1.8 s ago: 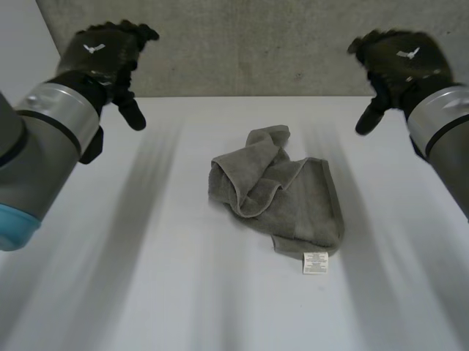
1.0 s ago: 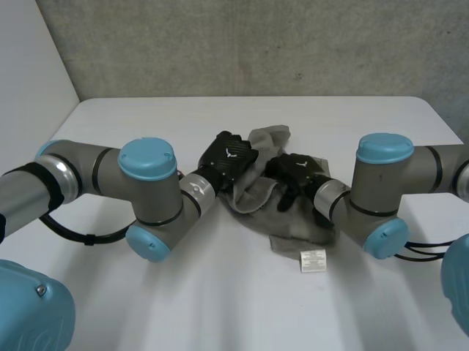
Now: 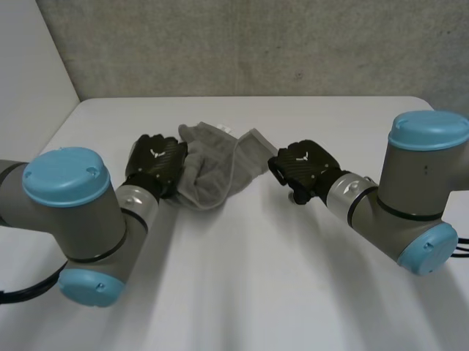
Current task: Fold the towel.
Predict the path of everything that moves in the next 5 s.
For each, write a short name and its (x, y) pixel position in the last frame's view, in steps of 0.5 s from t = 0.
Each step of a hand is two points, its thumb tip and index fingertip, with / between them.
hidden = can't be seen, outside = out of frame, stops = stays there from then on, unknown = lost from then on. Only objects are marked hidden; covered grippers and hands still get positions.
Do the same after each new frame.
gray towel: (210, 167) (202, 183) (199, 183) (197, 184) (176, 199) (171, 176) (224, 49) (227, 110) (230, 172) (230, 195) (227, 194)
left hand: (177, 184)/(184, 150) (155, 201)/(173, 151) (156, 251)/(191, 178) (192, 233)/(205, 203) (150, 201)/(165, 167) (117, 175)/(133, 139) outside outside (150, 235)/(168, 195) (136, 214)/(150, 182) (117, 186)/(126, 164)
right hand: (295, 198)/(280, 178) (269, 191)/(237, 130) (262, 241)/(229, 190) (276, 239)/(243, 183) (237, 222)/(214, 183) (206, 208)/(190, 183) outside outside (302, 218)/(284, 192) (304, 223)/(288, 194) (313, 237)/(299, 203)

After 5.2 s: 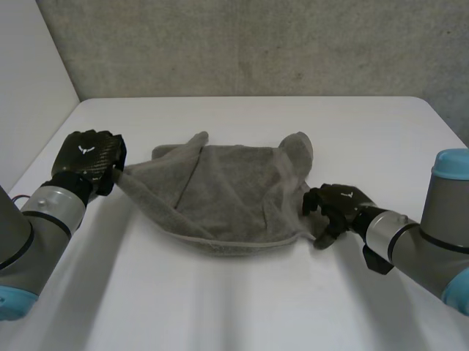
gray towel: (226, 195) (224, 194) (223, 183) (236, 109) (241, 137) (214, 61) (237, 168) (242, 164) (254, 170) (261, 203) (257, 187)
left hand: (113, 181)/(121, 159) (111, 178)/(120, 159) (107, 167)/(115, 147) (33, 43)/(41, 23) (105, 105)/(115, 85) outside (121, 189)/(130, 169) (116, 181)/(125, 165) (84, 171)/(97, 150) (124, 181)/(135, 163) (136, 159)/(144, 140)
right hand: (319, 245)/(306, 210) (311, 243)/(300, 212) (321, 194)/(311, 175) outside (376, 78)/(360, 56) outside (346, 199)/(333, 177) (369, 211)/(358, 192) (432, 186)/(410, 157) (399, 184)/(378, 165) (368, 156)/(356, 138)

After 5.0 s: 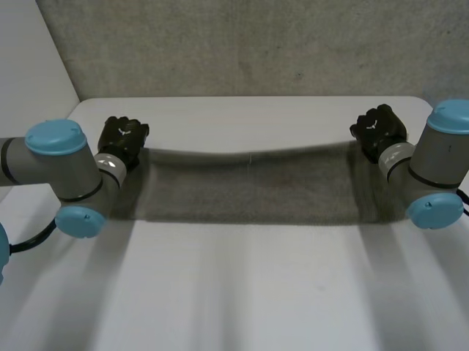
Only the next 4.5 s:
gray towel: (257, 187) (257, 190) (258, 190) (282, 193) (303, 199) (272, 199) (258, 199) (255, 199) (253, 201) (252, 204)
left hand: (136, 159)/(144, 140) (126, 180)/(146, 131) (125, 201)/(148, 137) (122, 199)/(142, 134) (124, 192)/(145, 124) (135, 186)/(159, 118) (147, 179)/(170, 109) (158, 172)/(179, 98) (180, 177)/(200, 104) (219, 201)/(238, 134)
right hand: (368, 156)/(356, 138) (386, 172)/(368, 121) (397, 215)/(378, 174) (422, 189)/(413, 170) (406, 174)/(390, 151) (271, 216)/(239, 184) (224, 225)/(194, 192) (235, 211)/(218, 183) (251, 209)/(240, 177) (275, 224)/(256, 174)

